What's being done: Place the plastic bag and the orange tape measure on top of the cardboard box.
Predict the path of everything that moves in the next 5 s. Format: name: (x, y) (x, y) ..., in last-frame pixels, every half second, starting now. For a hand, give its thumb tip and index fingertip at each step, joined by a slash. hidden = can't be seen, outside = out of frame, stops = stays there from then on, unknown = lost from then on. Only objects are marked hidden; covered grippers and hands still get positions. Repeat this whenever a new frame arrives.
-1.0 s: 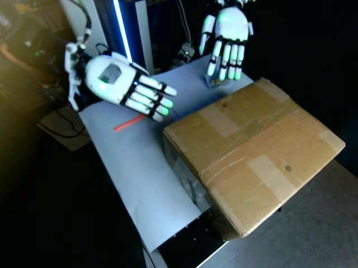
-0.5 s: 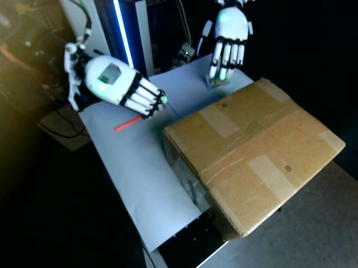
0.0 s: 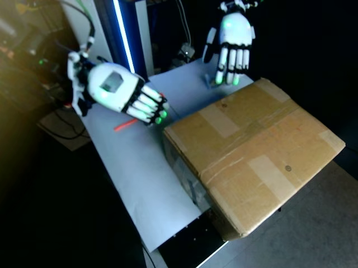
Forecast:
orange tape measure: (154, 104) (154, 104) (154, 104) (155, 105) (155, 106) (155, 100) (155, 94) (157, 86) (163, 79) (182, 74) (205, 75)
small plastic bag: (218, 79) (218, 79) (218, 79) (218, 79) (219, 79) (225, 70) (230, 61) (243, 49) (255, 45) (268, 47) (284, 54)
left robot hand: (144, 89)/(167, 106) (147, 94)/(170, 109) (149, 98)/(171, 114) (150, 100)/(172, 116) (151, 101)/(169, 113) (152, 95)/(169, 105) (153, 90)/(170, 98) (156, 82)/(178, 89) (163, 74)/(190, 85) (180, 70)/(212, 86) (194, 83)/(239, 90)
right robot hand: (204, 62)/(218, 84) (199, 65)/(213, 88) (199, 69)/(213, 93) (201, 72)/(213, 94) (208, 76)/(214, 92) (215, 68)/(220, 82) (222, 60)/(226, 71) (234, 46)/(238, 59) (246, 39)/(251, 56) (258, 40)/(267, 57) (274, 45)/(288, 63)

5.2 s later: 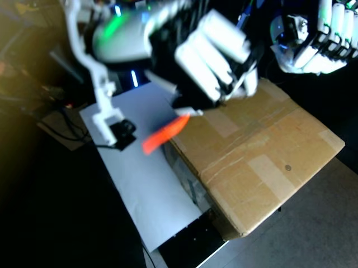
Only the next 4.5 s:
orange tape measure: (213, 77) (238, 102) (253, 123) (249, 141) (250, 143) (252, 141) stops
small plastic bag: (291, 58) (294, 71) (289, 97) (280, 111) (280, 117) (280, 120) stops
left robot hand: (197, 92)/(250, 93) (220, 113)/(276, 111) (240, 134)/(281, 124) (238, 139)/(270, 137) (234, 137)/(270, 139) (232, 133)/(277, 139) (233, 125)/(281, 135) (219, 109)/(277, 106) (196, 88)/(267, 61) (182, 76)/(261, 33)
right robot hand: (280, 49)/(296, 66) (281, 62)/(293, 84) (276, 86)/(291, 109) (269, 102)/(283, 125) (265, 110)/(281, 135) (261, 110)/(282, 141) (254, 99)/(297, 132) (257, 80)/(317, 91) (268, 59)/(334, 34) (275, 46)/(344, 0)

